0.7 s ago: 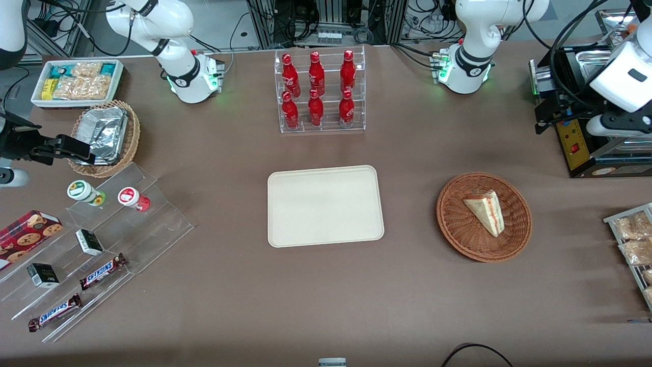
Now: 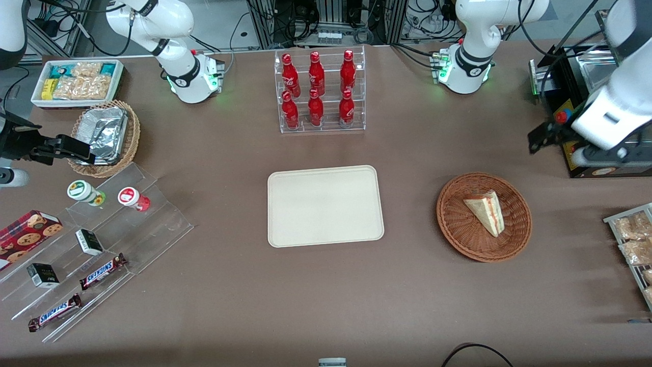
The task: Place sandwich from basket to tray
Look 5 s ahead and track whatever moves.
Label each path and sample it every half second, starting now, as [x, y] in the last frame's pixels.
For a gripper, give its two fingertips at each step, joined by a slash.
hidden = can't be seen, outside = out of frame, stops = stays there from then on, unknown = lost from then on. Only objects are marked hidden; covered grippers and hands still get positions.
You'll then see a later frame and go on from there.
wrapped triangular sandwich: [487, 211] [487, 211] [487, 211] [487, 211] [488, 212] [485, 213] [473, 211] [423, 194] [352, 193] [335, 195] [323, 197]
gripper: [531, 151]/[572, 151] [512, 182]/[542, 173] [497, 199]/[521, 185] [482, 204]/[503, 191] [478, 205]/[498, 192] [482, 206]/[491, 202] [477, 200]/[482, 198] [420, 173]/[426, 173] [347, 172]/[352, 171] [323, 186]/[328, 185] [321, 185]/[325, 184]

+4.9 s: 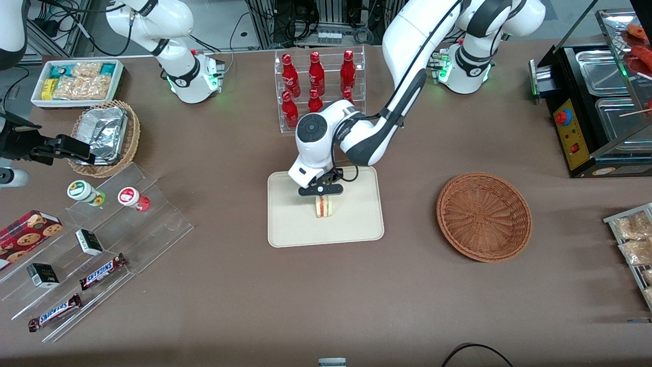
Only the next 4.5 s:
gripper: [321, 185]/[325, 185] [314, 186]/[329, 185] [329, 182]/[360, 176] [392, 168]/[428, 157] [482, 136]/[523, 129] [507, 117]/[550, 114] [512, 114]/[556, 115] [503, 112]/[548, 114] [511, 119]/[556, 120] [533, 128]/[580, 126]

